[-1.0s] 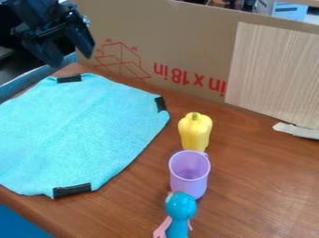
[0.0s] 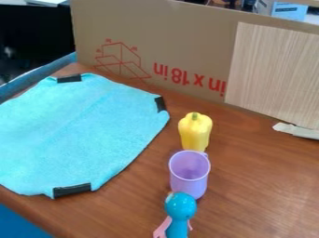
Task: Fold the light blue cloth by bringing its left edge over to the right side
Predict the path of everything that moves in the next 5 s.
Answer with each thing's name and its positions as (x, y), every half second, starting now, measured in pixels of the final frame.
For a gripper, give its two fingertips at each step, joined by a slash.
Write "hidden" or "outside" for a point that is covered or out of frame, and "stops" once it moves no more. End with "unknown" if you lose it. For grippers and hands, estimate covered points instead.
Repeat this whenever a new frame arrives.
light blue cloth: (69, 132) (69, 132) (69, 132) (69, 132) (69, 132) (69, 132) (69, 132) (74, 131) (84, 128) (95, 126) (100, 125)
black robot gripper: outside outside outside outside outside outside outside outside (32, 82)/(37, 79) (81, 90)/(88, 87) (95, 97)/(108, 92)

